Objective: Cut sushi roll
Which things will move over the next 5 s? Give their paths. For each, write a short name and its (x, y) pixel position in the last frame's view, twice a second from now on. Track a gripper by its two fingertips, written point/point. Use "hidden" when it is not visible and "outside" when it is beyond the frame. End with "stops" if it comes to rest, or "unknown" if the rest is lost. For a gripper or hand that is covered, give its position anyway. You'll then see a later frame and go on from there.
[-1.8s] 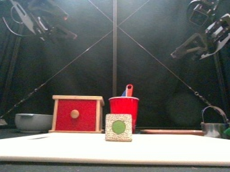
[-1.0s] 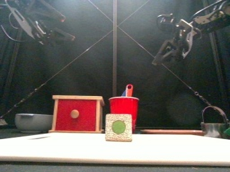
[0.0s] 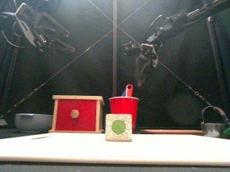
red plastic knife: (127, 108) (127, 108) (128, 106) (128, 106) (128, 106) (127, 103) (130, 87) (134, 71) (135, 60) (131, 59) (128, 59)
left gripper: (68, 35)/(74, 50) (67, 41)/(72, 55) (64, 44)/(69, 59) (63, 46)/(67, 61) (63, 47)/(66, 62) (61, 51)/(65, 66) (63, 50)/(67, 64) (65, 49)/(68, 62) (72, 49)/(75, 61) (95, 54)/(96, 64) (112, 59)/(112, 66)
right gripper: (138, 85)/(141, 85) (130, 87)/(132, 86) (127, 82)/(129, 83) (129, 85)/(129, 87) (130, 91)/(129, 90) (128, 92)/(128, 91) (134, 76)/(135, 76) (141, 60)/(143, 62) (145, 48)/(148, 50) (143, 48)/(145, 50) (142, 47)/(144, 50)

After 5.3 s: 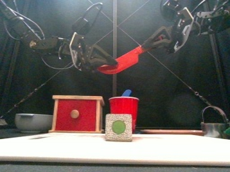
red plastic knife: (128, 59) (128, 57) (130, 77) (129, 95) (128, 103) (129, 105) (129, 105) (129, 104) (127, 109) (128, 113) (130, 106)
left gripper: (117, 64)/(116, 65) (116, 64)/(115, 65) (111, 76)/(110, 77) (108, 95)/(107, 96) (107, 105)/(106, 104) (108, 106)/(107, 105) (108, 106)/(107, 106) (107, 106)/(106, 106) (106, 112)/(106, 111) (106, 115)/(106, 114) (108, 107)/(108, 107)
right gripper: (141, 47)/(143, 50) (144, 47)/(146, 50) (151, 78)/(152, 76) (154, 95)/(154, 93) (155, 103)/(154, 101) (156, 104)/(155, 102) (155, 104)/(153, 102) (155, 104)/(153, 102) (154, 107)/(153, 105) (155, 114)/(153, 112) (157, 106)/(155, 104)

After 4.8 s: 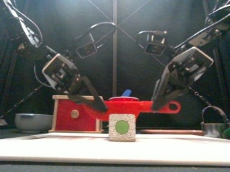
red plastic knife: (128, 109) (132, 102) (132, 107) (130, 121) (131, 106) (132, 101) (132, 103) (131, 115) (130, 109) (129, 80) (137, 62)
left gripper: (107, 110)/(106, 109) (110, 104)/(109, 103) (109, 110)/(108, 109) (107, 125)/(106, 124) (109, 110)/(108, 109) (109, 103)/(108, 102) (108, 105)/(107, 104) (106, 118)/(105, 117) (103, 111)/(103, 110) (107, 81)/(107, 81) (124, 71)/(123, 71)
right gripper: (153, 110)/(152, 108) (161, 101)/(160, 99) (162, 106)/(160, 104) (160, 118)/(158, 116) (164, 104)/(161, 101) (166, 99)/(163, 97) (167, 102)/(164, 99) (168, 114)/(165, 111) (166, 109)/(163, 106) (158, 78)/(156, 76) (157, 51)/(157, 50)

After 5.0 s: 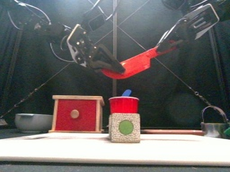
red plastic knife: (137, 62) (137, 62) (136, 65) (140, 69) (140, 77) (136, 86) (133, 93) (131, 99) (130, 104) (129, 107) (129, 107)
left gripper: (124, 71)/(123, 71) (125, 74)/(124, 77) (113, 69)/(112, 75) (97, 62)/(97, 71) (89, 63)/(91, 71) (86, 66)/(87, 74) (83, 67)/(85, 76) (83, 66)/(85, 75) stops
right gripper: (157, 51)/(157, 50) (151, 46)/(152, 46) (149, 50)/(149, 50) (151, 57)/(152, 57) (149, 63)/(151, 63) (142, 70)/(144, 70) (147, 73)/(151, 74) (174, 70)/(180, 76) (200, 67)/(210, 78) (208, 66)/(218, 79) (189, 67)/(194, 80)

